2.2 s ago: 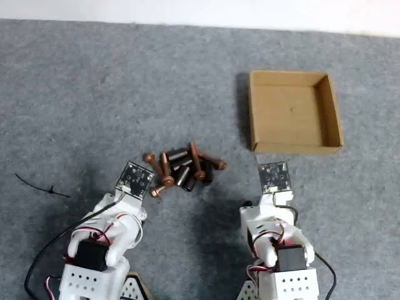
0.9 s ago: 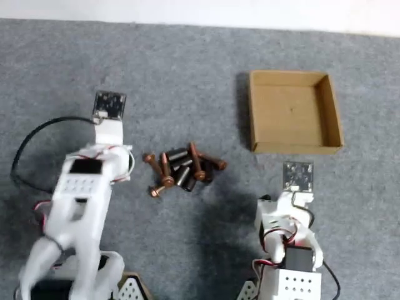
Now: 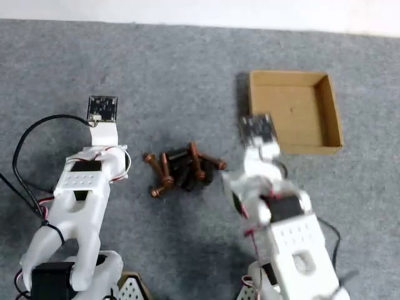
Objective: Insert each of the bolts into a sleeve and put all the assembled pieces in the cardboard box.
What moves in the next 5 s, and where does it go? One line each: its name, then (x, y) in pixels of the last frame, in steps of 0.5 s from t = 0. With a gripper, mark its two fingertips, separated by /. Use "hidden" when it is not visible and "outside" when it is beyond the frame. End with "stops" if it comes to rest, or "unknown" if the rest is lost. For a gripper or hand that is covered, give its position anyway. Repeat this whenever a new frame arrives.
copper bolt: (196, 161) (196, 161) (198, 166) (197, 167) stops
copper bolt: (209, 159) hidden (207, 154) (205, 153) stops
black metal sleeve: (208, 172) hidden hidden hidden hidden hidden hidden (229, 156) stops
left gripper: (101, 160)/(107, 160) (101, 160)/(107, 160) (101, 160)/(107, 160) (101, 160)/(107, 160) (101, 160)/(107, 160) (101, 160)/(107, 160) (115, 160)/(121, 160) (134, 162)/(145, 162) (138, 164)/(154, 162) (140, 166)/(159, 162) (145, 169)/(162, 164)
right gripper: (236, 176)/(244, 175) (205, 167)/(219, 164) (203, 171)/(220, 169) (202, 172)/(219, 169) (203, 172)/(215, 169) (208, 169)/(218, 166) (221, 165)/(231, 161) (226, 161)/(237, 157) stops

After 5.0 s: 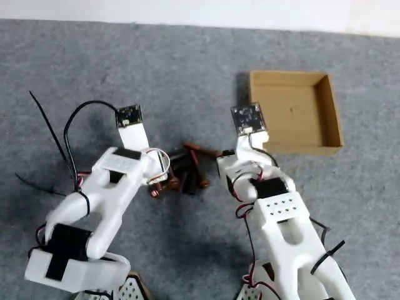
copper bolt: (154, 171) (154, 171) (154, 171) (152, 172) (145, 174) (138, 176) (137, 164) (137, 149) (138, 134) (166, 145) (170, 146)
black metal sleeve: (229, 156) (229, 156) (229, 156) (229, 155) (228, 154) (228, 152) (218, 156) (206, 161) (194, 166) (194, 166) (192, 170)
left gripper: (145, 169)/(162, 164) (146, 167)/(160, 163) (148, 165)/(158, 162) (145, 165)/(154, 163) (137, 166)/(146, 164) (129, 168)/(138, 166) (126, 155)/(137, 152) (125, 138)/(137, 133) (124, 121)/(137, 115) (156, 129)/(170, 125) (159, 131)/(174, 126)
right gripper: (224, 159)/(236, 155) (224, 159)/(236, 155) (224, 159)/(236, 155) (224, 158)/(236, 154) (223, 156)/(236, 153) (222, 155)/(235, 151) (211, 159)/(224, 153) (197, 164)/(211, 157) (184, 170)/(198, 161) stops

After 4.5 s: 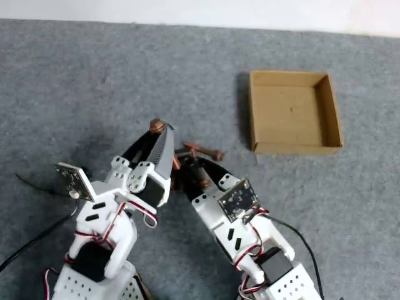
copper bolt: (166, 145) (170, 146) (174, 146) (176, 147) (175, 147) (175, 149) (177, 152) (181, 158) (190, 167) (193, 169) (193, 170)
black metal sleeve: (194, 166) (192, 170) (190, 173) (189, 175) (189, 174) (189, 174) (189, 174) (190, 173) (192, 171) stops
left gripper: (156, 129)/(170, 125) (159, 131)/(174, 126) (163, 132)/(177, 127) (166, 133)/(179, 128) (164, 133)/(178, 129) (164, 135)/(178, 131) (167, 140)/(181, 135) (174, 148)/(187, 144) (184, 157)/(208, 160) (166, 147)/(196, 145) (146, 138)/(160, 134)

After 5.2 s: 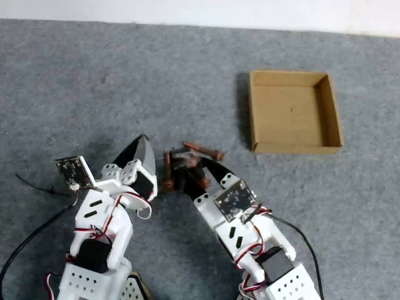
copper bolt: (193, 170) (219, 156) (244, 146) (275, 100) hidden (283, 123) stops
black metal sleeve: (193, 170) (219, 157) (244, 146) (275, 100) hidden (284, 121) stops
left gripper: (141, 136)/(145, 135) (140, 142)/(144, 142) (136, 143)/(140, 143) (137, 144)/(141, 144) (138, 143)/(142, 143) (137, 143)/(141, 143) (130, 141)/(134, 141) (119, 138)/(123, 138) (115, 137)/(119, 137) stops
right gripper: (186, 170)/(201, 159) (213, 156)/(228, 148) (236, 149)/(252, 144) (266, 98)/(280, 99) (277, 116)/(289, 121) (256, 117)/(273, 120) (230, 132)/(248, 132) (201, 156)/(218, 152) (182, 170)/(199, 163) (177, 176)/(192, 169) (177, 179)/(192, 172)

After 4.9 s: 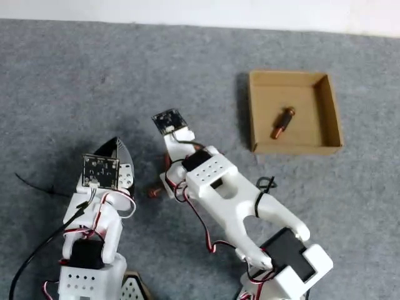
left gripper: (115, 137)/(119, 137) (115, 137)/(119, 137) (115, 137)/(119, 137) (114, 136)/(118, 136) (114, 136)/(118, 136) (115, 136)/(118, 136) (115, 136)/(119, 136) (115, 136)/(119, 136) (127, 146)/(135, 148) (140, 156)/(152, 161) (152, 166)/(169, 173)
right gripper: (177, 179)/(192, 172) (176, 178)/(191, 172) (175, 180)/(189, 174) (175, 182)/(187, 176) (177, 185)/(187, 178) (185, 180)/(195, 173) (199, 166)/(209, 161) (206, 156)/(217, 151) (212, 153)/(224, 149) (219, 151)/(230, 147) (225, 148)/(237, 144)

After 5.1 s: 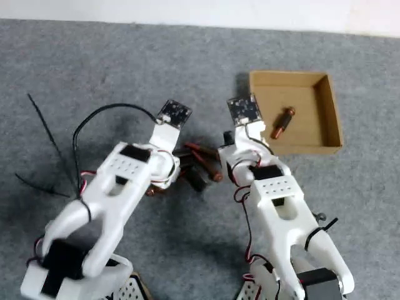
copper bolt: (164, 174) (159, 171) (155, 166) (130, 162) (104, 157) (90, 151) (93, 149) (94, 149) (94, 149) (93, 148) (91, 147)
copper bolt: (164, 183) (162, 179) (160, 180) (159, 179) stops
left gripper: (152, 167)/(169, 174) (154, 166)/(167, 171) (152, 161)/(160, 166) (125, 157)/(130, 163) (98, 154)/(101, 161) (84, 148)/(86, 156) (84, 132)/(101, 138) (91, 149)/(107, 136) (88, 155)/(98, 135) (87, 154)/(95, 136) (88, 152)/(93, 139)

